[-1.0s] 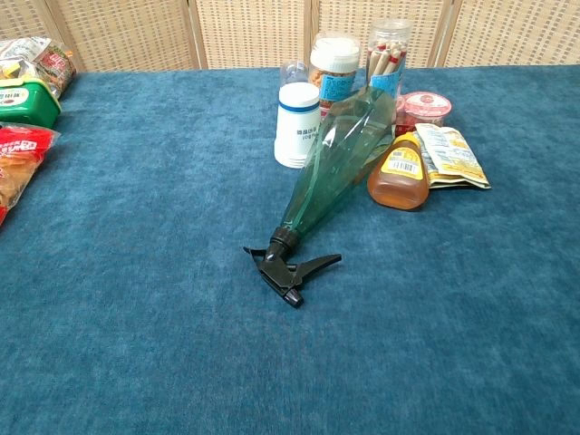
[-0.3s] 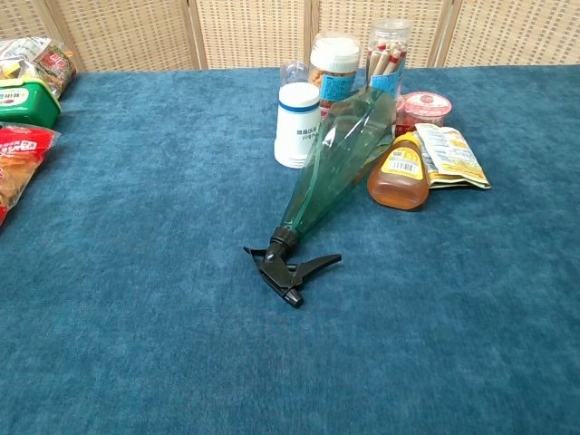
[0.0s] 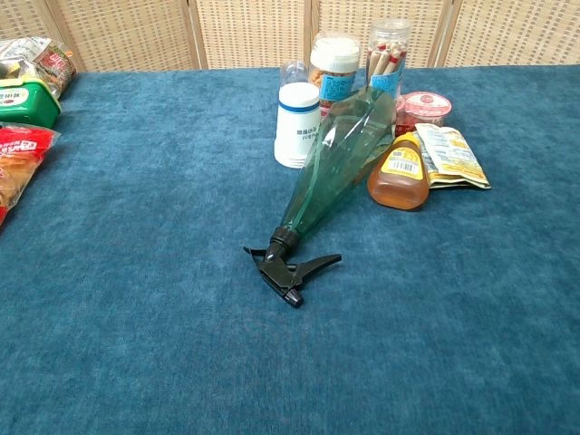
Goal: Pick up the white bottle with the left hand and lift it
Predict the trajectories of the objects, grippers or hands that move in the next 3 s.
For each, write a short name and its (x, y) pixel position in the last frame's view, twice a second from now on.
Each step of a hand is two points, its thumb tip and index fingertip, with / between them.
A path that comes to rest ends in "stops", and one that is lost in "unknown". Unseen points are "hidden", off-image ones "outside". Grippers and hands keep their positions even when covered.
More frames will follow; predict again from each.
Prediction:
white bottle with blue stripe: (297, 125) (297, 125) (297, 125) (296, 125) (289, 124) (241, 62) hidden
left robot hand: outside (128, 124)/(156, 69) (238, 117)/(253, 67) (288, 118)/(292, 76) (301, 111)/(295, 81) (243, 43)/(228, 8) outside

